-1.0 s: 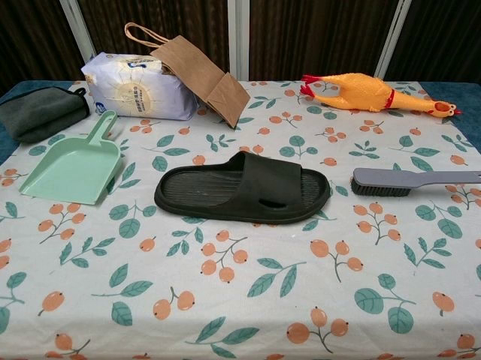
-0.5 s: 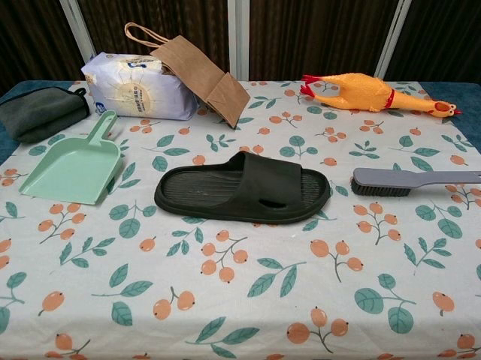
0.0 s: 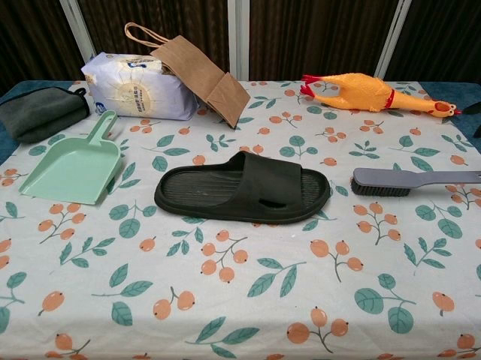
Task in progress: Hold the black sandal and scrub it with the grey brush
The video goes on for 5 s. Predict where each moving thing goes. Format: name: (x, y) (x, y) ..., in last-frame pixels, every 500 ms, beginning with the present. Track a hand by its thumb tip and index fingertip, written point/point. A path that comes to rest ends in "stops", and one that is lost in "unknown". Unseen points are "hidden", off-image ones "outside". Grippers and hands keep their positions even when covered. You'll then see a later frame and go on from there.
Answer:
black sandal: (243, 190) (243, 190) (243, 190) (243, 190) (243, 190) (243, 190) (243, 190) (245, 189) (244, 186) (240, 183) (247, 179)
grey brush: (410, 181) (410, 181) (410, 181) (406, 177) (398, 160) (393, 119) (347, 92) (311, 127) (293, 146) (322, 148) (287, 151)
left robot hand: outside outside outside outside outside outside (126, 188)/(175, 119) (165, 201)/(213, 149) (181, 205)/(226, 160) (180, 204)/(222, 159) (188, 200)/(228, 157)
right robot hand: (474, 137)/(461, 112) (455, 183)/(441, 156) (443, 210)/(429, 187) (425, 199)/(428, 187) (410, 180)/(420, 167) (409, 137)/(419, 124) (371, 102)/(381, 91) (336, 129)/(343, 121) (321, 146)/(327, 138) (349, 139)/(353, 132) (315, 139)/(319, 131)

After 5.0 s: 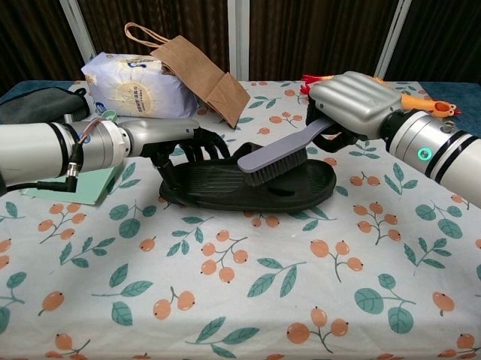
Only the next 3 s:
black sandal: (247, 179) (243, 182) (243, 183) (240, 183) (235, 184) stops
grey brush: (287, 151) (320, 144) (313, 141) (298, 151) (346, 132) (372, 138) (367, 158)
left robot hand: (188, 200)/(228, 157) (183, 203)/(225, 159) (184, 204)/(225, 159) (180, 202)/(223, 158) (169, 194)/(214, 146) (138, 164)/(177, 90) (56, 129)/(83, 42)
right robot hand: (315, 139)/(319, 131) (344, 139)/(343, 131) (340, 131)/(338, 121) (325, 139)/(324, 128) (372, 122)/(372, 111) (398, 132)/(398, 121) (395, 157)/(384, 140)

